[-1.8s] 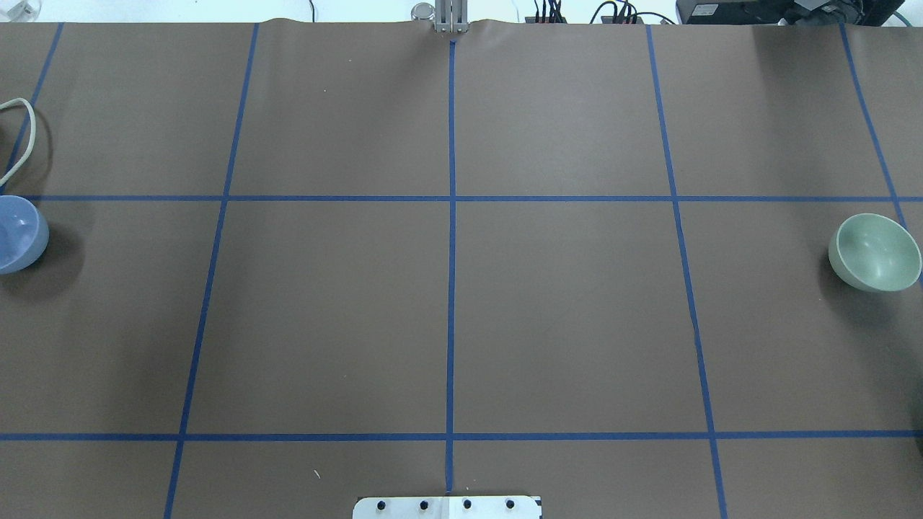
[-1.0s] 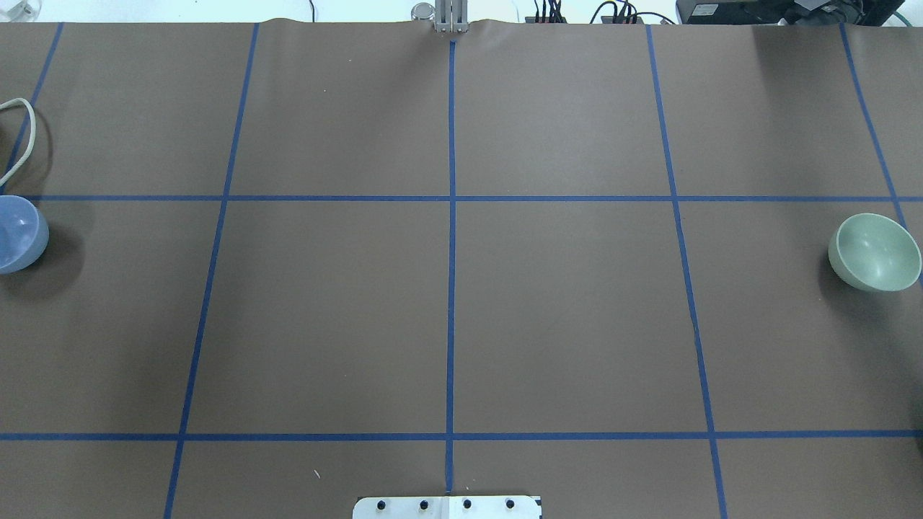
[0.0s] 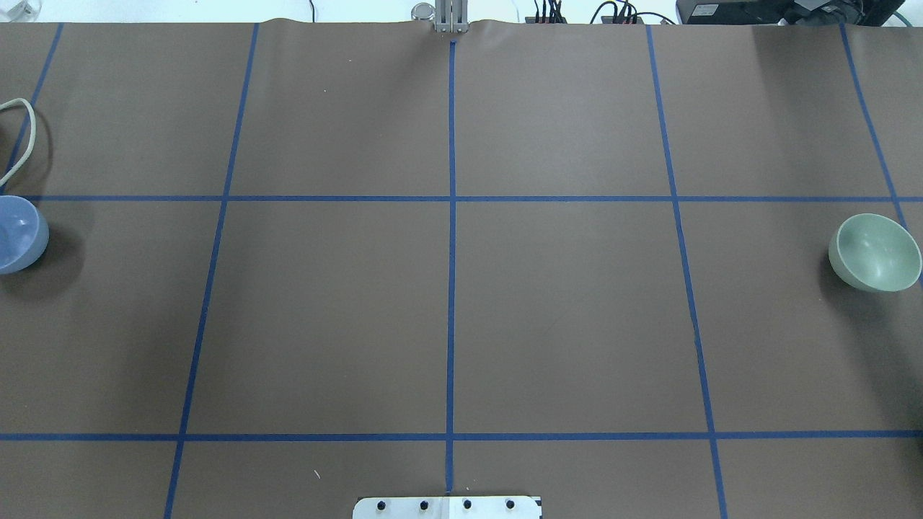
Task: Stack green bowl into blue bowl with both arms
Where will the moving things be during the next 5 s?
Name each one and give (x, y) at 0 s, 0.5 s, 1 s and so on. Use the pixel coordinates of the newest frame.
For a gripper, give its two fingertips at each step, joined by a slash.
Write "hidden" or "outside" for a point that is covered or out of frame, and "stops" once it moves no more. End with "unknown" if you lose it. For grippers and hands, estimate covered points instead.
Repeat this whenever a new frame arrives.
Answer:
blue bowl: (6, 235) (6, 235) (6, 235) (6, 235) (6, 235) (6, 235) (6, 235) (6, 235) (6, 235) (16, 234) (37, 224)
robot's left gripper: outside outside outside outside outside outside outside outside/(6, 234) outside/(8, 233) outside (4, 216)/(9, 217)

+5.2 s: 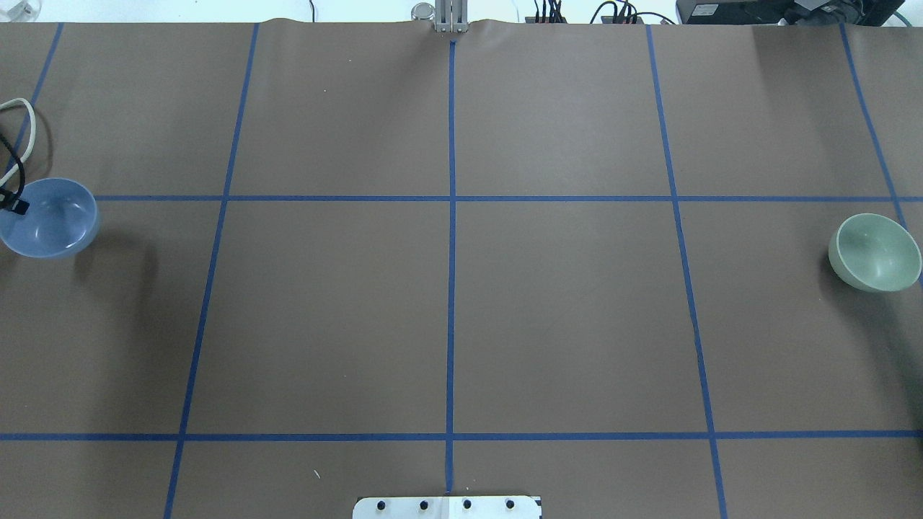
blue bowl: (49, 218) (100, 168) (172, 149) (212, 154) (237, 156) (245, 160) (265, 169) (317, 187) (374, 213) (423, 243) (441, 256)
green bowl: (875, 252) (875, 252) (875, 252) (875, 252) (875, 252) (875, 252) (859, 231) (832, 196) (806, 148) (780, 111) (772, 102)
robot's left gripper: (22, 206)/(25, 207) (64, 157)/(67, 157) (139, 148)/(142, 148) (187, 155)/(190, 156) (204, 157)/(207, 157) (207, 160)/(210, 160) (222, 168)/(225, 168) (282, 189)/(285, 189) (347, 222)/(350, 221) (382, 244)/(385, 244) (402, 257)/(405, 257)
robot's right gripper: outside (914, 234)/outside (887, 225)/outside (883, 229)/outside (887, 243)/outside (893, 245)/(912, 243) (889, 231)/(892, 231) (860, 195)/(863, 195) (832, 141)/(835, 141) (813, 116)/(816, 116) (804, 106)/(807, 106)

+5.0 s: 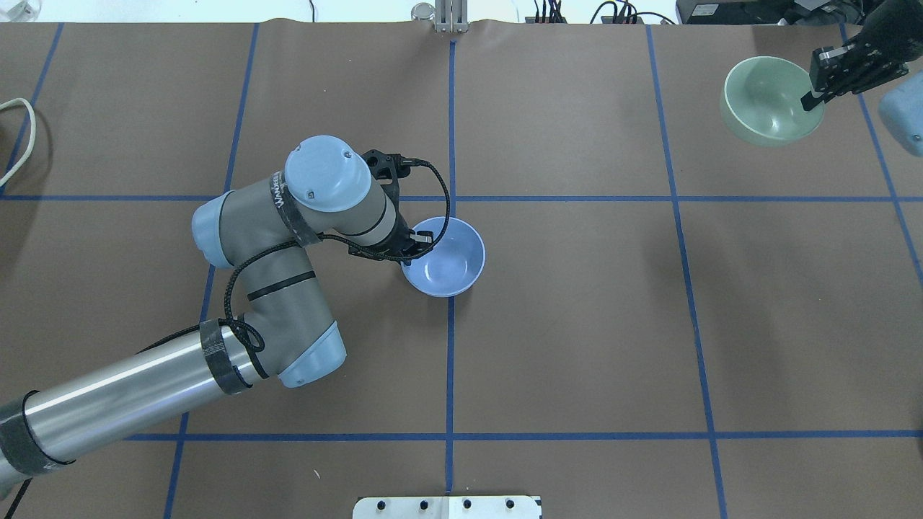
green bowl: (772, 101) (770, 99) (739, 97) (690, 94) (546, 169) (501, 203) (475, 233) (463, 236) (449, 241) (444, 257) (444, 255)
robot's left gripper: (403, 258)/(406, 258) (411, 259)/(414, 259) (392, 247)/(426, 247) (274, 188)/(324, 190) (138, 160)/(184, 168) (65, 160)/(110, 171) outside outside outside stops
robot's right gripper: (804, 106)/(807, 106) (803, 105)/(806, 105) (784, 93)/(787, 94) (683, 121)/(686, 122) (587, 180)/(590, 181) (533, 222)/(536, 223) (512, 243)/(515, 243) (495, 238)/(498, 238) (489, 248)/(492, 248) (485, 262)/(488, 263) (484, 260)/(486, 261)

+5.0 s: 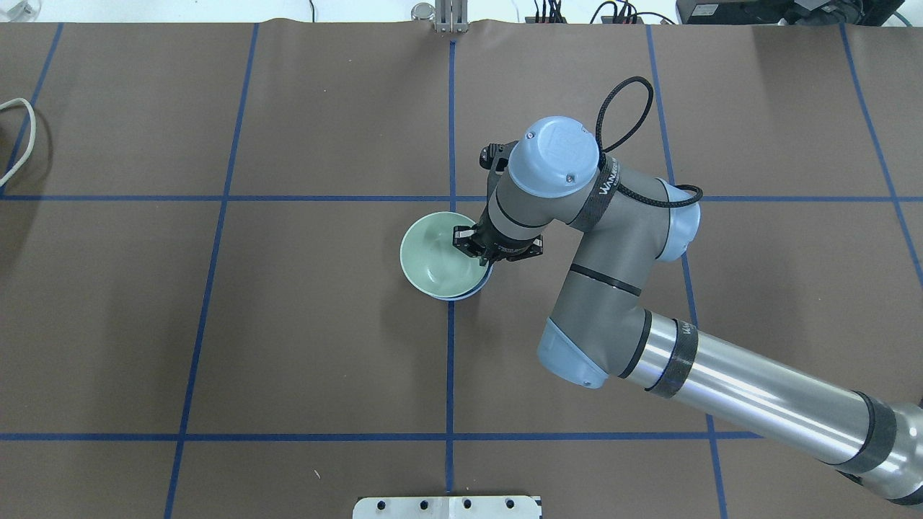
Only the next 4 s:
robot's right gripper: (484, 260)/(487, 260) (488, 252)/(491, 253) (489, 252)/(492, 252) (486, 257)/(489, 258) (483, 257)/(495, 258) (480, 215)/(532, 219) (587, 126)/(641, 131) (729, 90)/(782, 92) (847, 108)/(900, 107)

